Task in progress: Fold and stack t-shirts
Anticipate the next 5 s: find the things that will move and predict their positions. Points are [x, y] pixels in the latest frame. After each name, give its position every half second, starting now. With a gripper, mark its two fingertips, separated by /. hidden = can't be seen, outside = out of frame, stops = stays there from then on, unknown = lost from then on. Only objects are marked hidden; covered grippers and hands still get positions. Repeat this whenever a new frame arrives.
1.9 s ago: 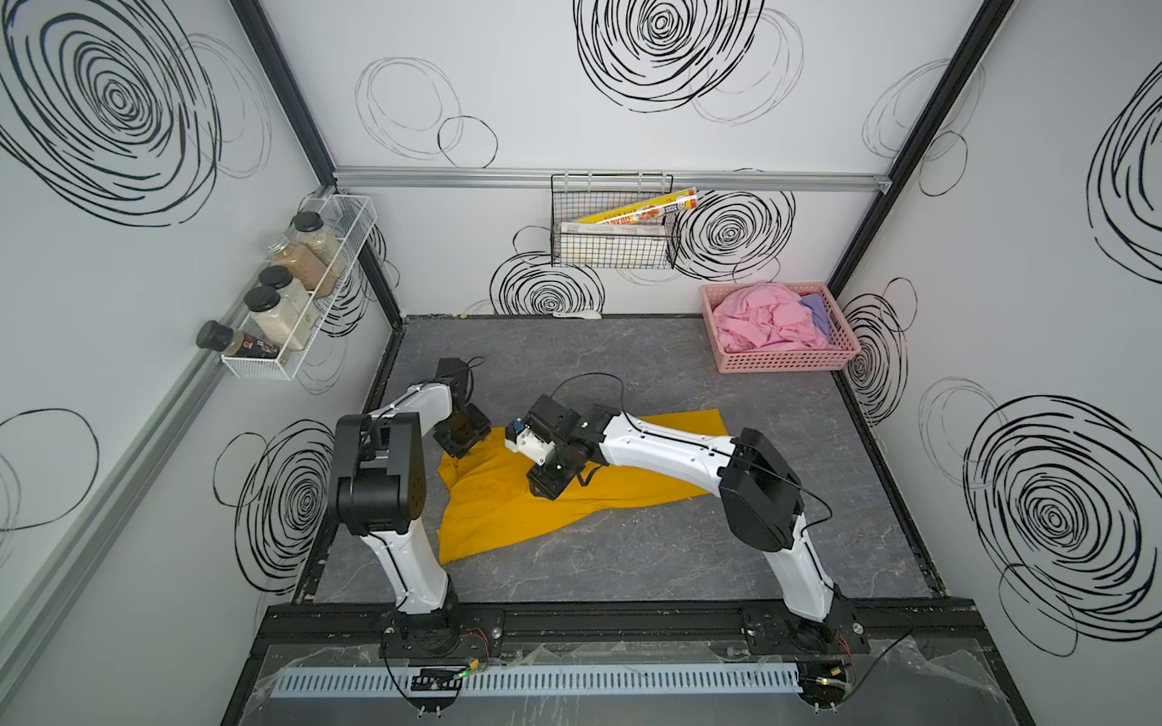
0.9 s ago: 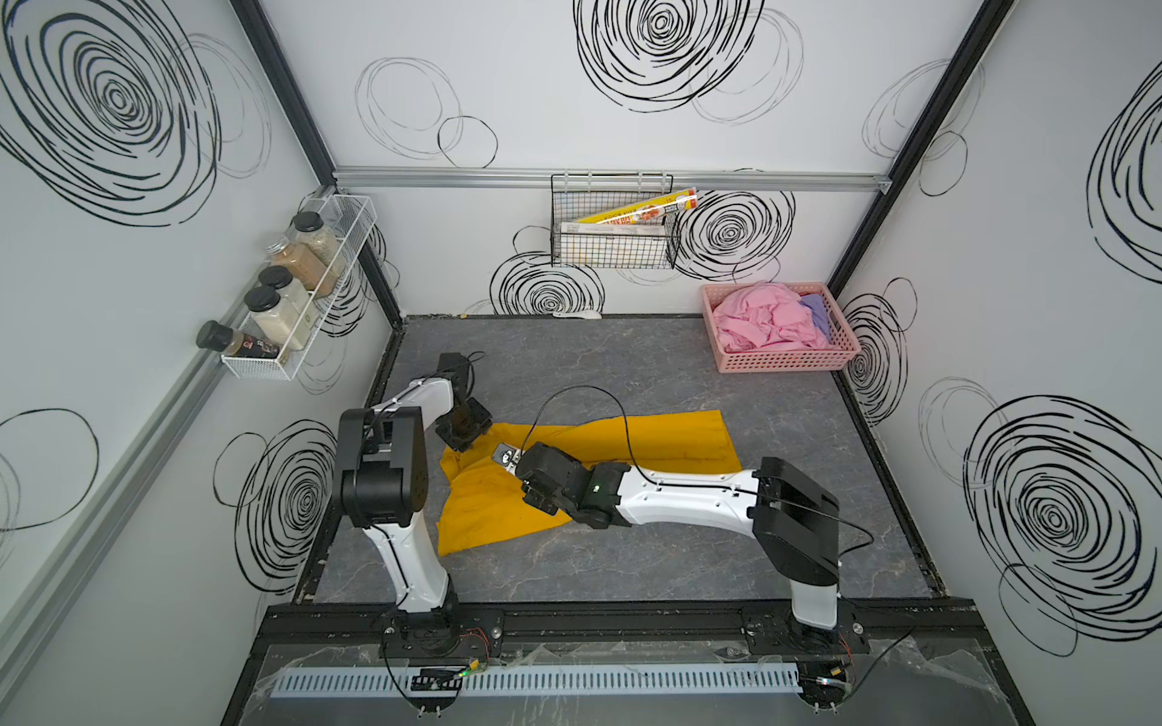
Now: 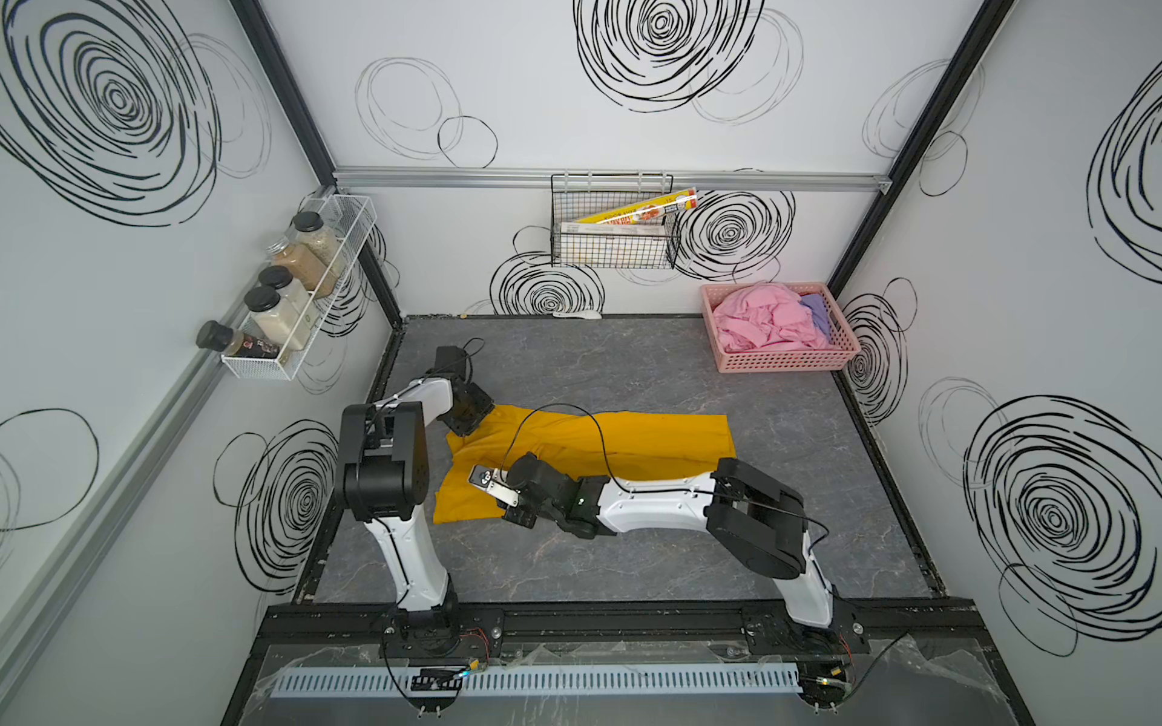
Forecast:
left gripper: [465, 436]/[492, 410] [465, 441]/[492, 416] [465, 441]/[492, 416] [465, 442]/[492, 416] [465, 443]/[492, 416] [465, 443]/[492, 416] [465, 443]/[492, 416] [465, 443]/[492, 416] [463, 445]/[490, 417] [463, 445]/[490, 417] [477, 457]/[507, 433]
right gripper: [503, 515]/[528, 528] [512, 502]/[536, 513] [514, 498]/[537, 511] [514, 499]/[537, 512] [514, 501]/[537, 514] [519, 498]/[544, 513] [513, 493]/[538, 508] [510, 490]/[534, 505] [528, 490]/[554, 505] [541, 497]/[566, 512] [598, 463]/[622, 474]

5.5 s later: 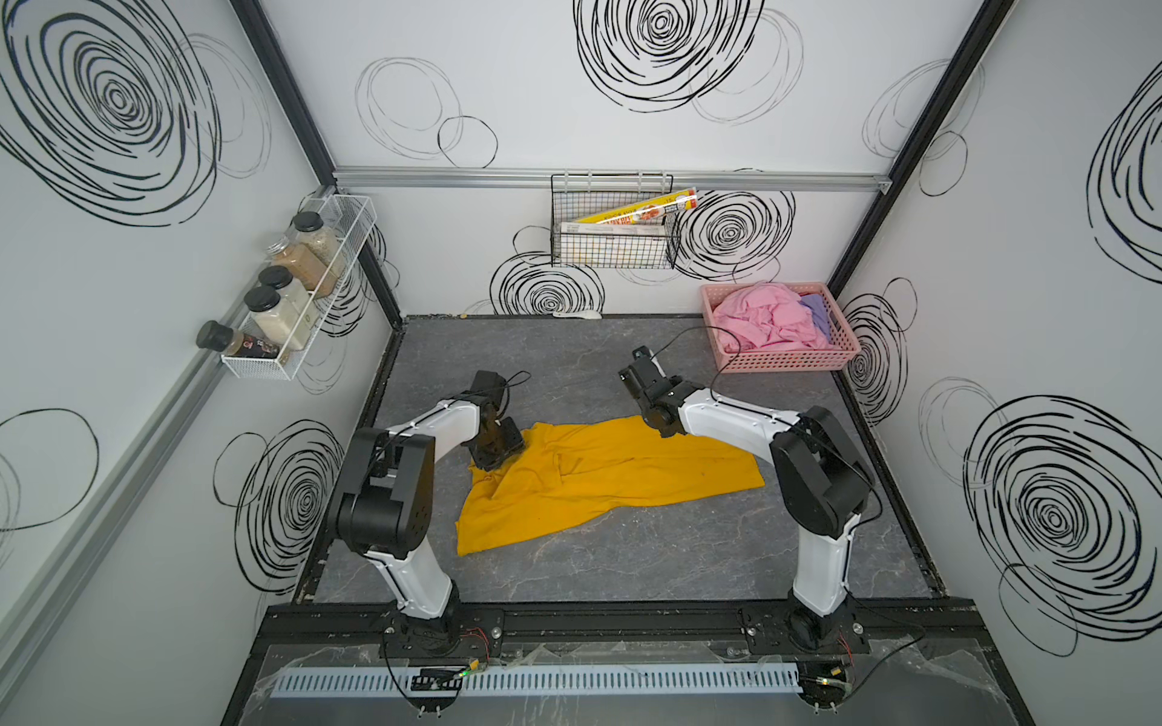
yellow t-shirt: [592, 474] [559, 486] stops
left gripper: [490, 470]/[523, 448] [441, 485]/[470, 454] [483, 454]/[512, 436] [480, 465]/[515, 447] [478, 477]/[519, 459] stops
right gripper: [655, 428]/[677, 436] [672, 432]/[686, 439] [683, 428]/[695, 436] [684, 430]/[699, 435] [684, 432]/[704, 434] [690, 430]/[714, 432] [695, 448]/[724, 448] [688, 450]/[721, 450] [687, 451]/[720, 450] [684, 443]/[714, 441] [680, 428]/[705, 427]

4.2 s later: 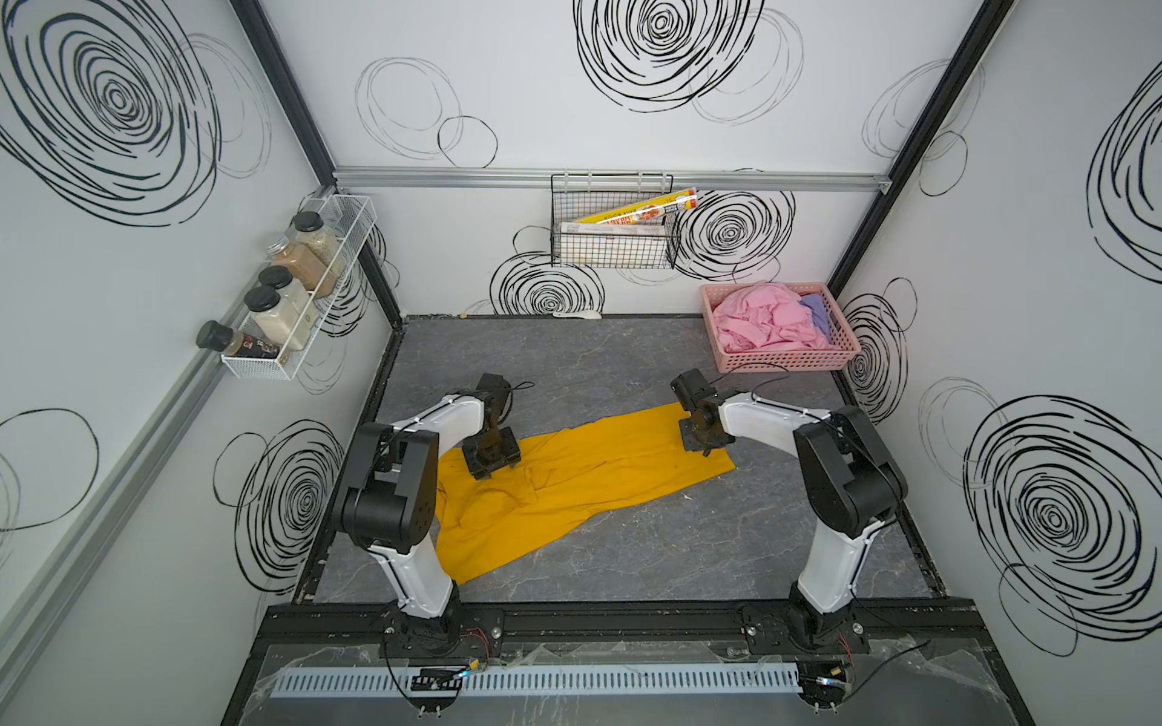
right gripper: [686, 452]/[719, 450] [682, 437]/[710, 436] [678, 422]/[701, 421] [670, 392]/[691, 394] [672, 399]/[694, 401] [666, 384]/[688, 387] [659, 373]/[680, 377] [677, 415]/[700, 416] [681, 427]/[706, 427] [682, 419]/[711, 417] [679, 397]/[707, 396]

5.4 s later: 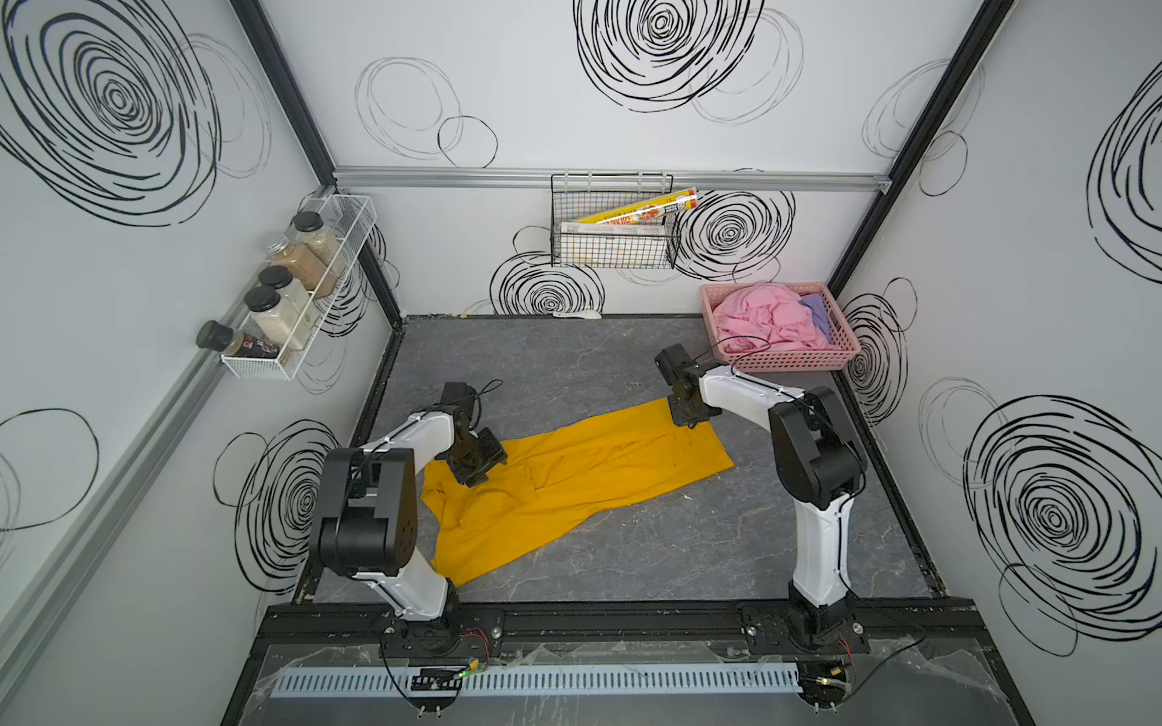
yellow t-shirt: [561, 481] [561, 470] [576, 452] [597, 464] [601, 466] [602, 465] [599, 443] [594, 414] stops
left gripper: [470, 486]/[507, 461] [476, 463]/[505, 439] [508, 399]/[536, 378] [579, 381]/[608, 362] [597, 379]/[629, 358] [589, 409]/[622, 390] [568, 436]/[601, 418] [569, 410]/[601, 392] [554, 445]/[588, 426] [527, 502]/[560, 482] [521, 517]/[554, 495]
right gripper: [677, 425]/[708, 421] [679, 436]/[712, 432] [659, 503]/[689, 499] [650, 578]/[667, 587] [666, 594]/[677, 609] [655, 570]/[667, 585] [647, 573]/[662, 590] [654, 572]/[671, 592] [649, 558]/[663, 574] [657, 554]/[669, 570] [666, 528]/[675, 544]

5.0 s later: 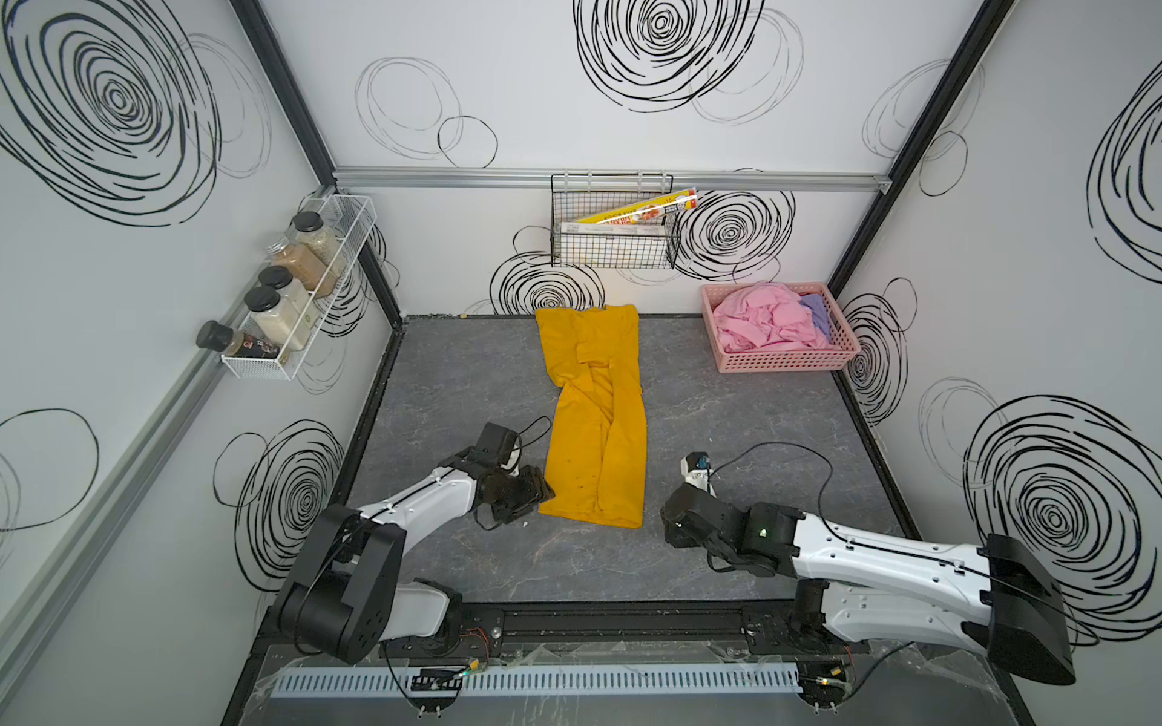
left gripper: [521, 517]/[554, 495] [521, 523]/[552, 501] [524, 521]/[555, 501] [525, 521]/[556, 501] [532, 518]/[550, 507] [538, 546]/[550, 537] [538, 541]/[549, 531] [543, 502]/[554, 492] [550, 458]/[562, 448] [556, 429]/[571, 420] [562, 423]/[582, 416]
right gripper: [666, 528]/[675, 544] [623, 525]/[630, 543] [624, 523]/[628, 540] [626, 523]/[630, 539] [619, 521]/[621, 532] [632, 538]/[634, 547] [638, 534]/[640, 544] [639, 494]/[641, 505] [639, 446]/[641, 457] [641, 413]/[643, 424] [646, 404]/[648, 414]

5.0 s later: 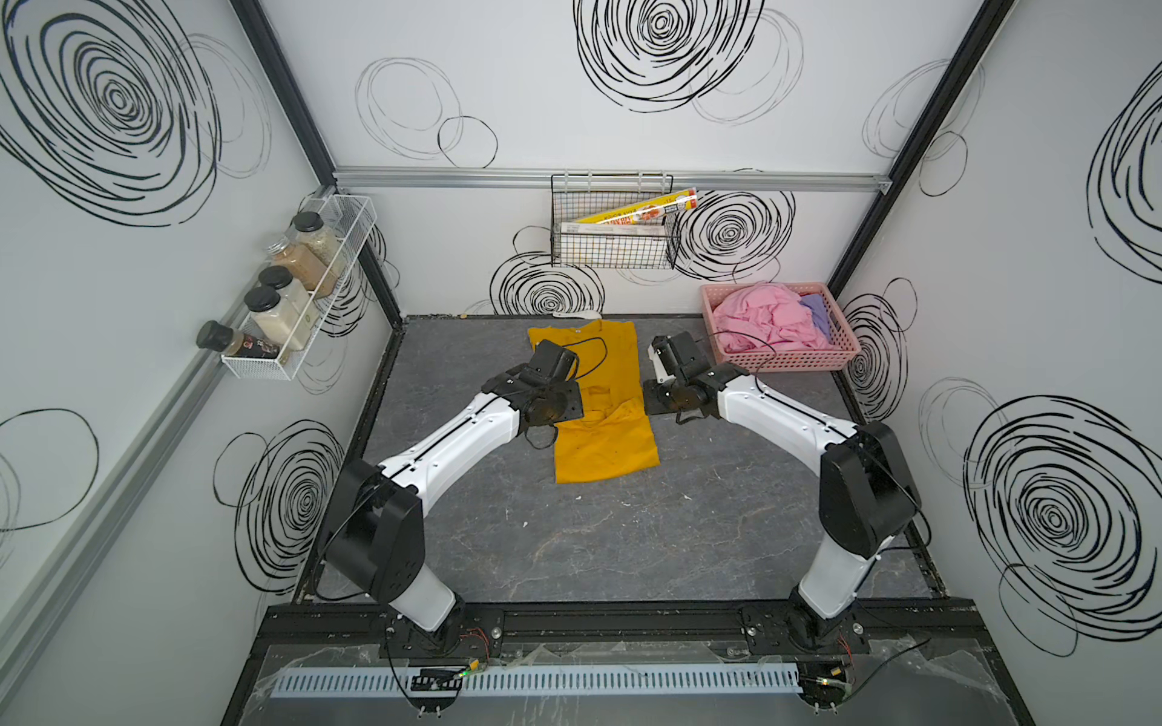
left gripper: [563, 423]/[583, 416] [561, 452]/[596, 439] [572, 421]/[601, 405] [561, 421]/[588, 402] [556, 454]/[581, 432] [544, 460]/[568, 439] [540, 490]/[565, 470] [560, 490]/[582, 470] [566, 486]/[582, 471] [566, 484]/[575, 475] [563, 485]/[572, 477]
right gripper: [646, 403]/[648, 414] [637, 403]/[639, 416] [634, 399]/[637, 414] [640, 417]/[644, 431] [642, 444]/[646, 459] [657, 433]/[662, 447] [664, 457]/[668, 472] [659, 463]/[662, 478] [654, 459]/[658, 471] [653, 461]/[657, 469] [654, 468]/[657, 476]

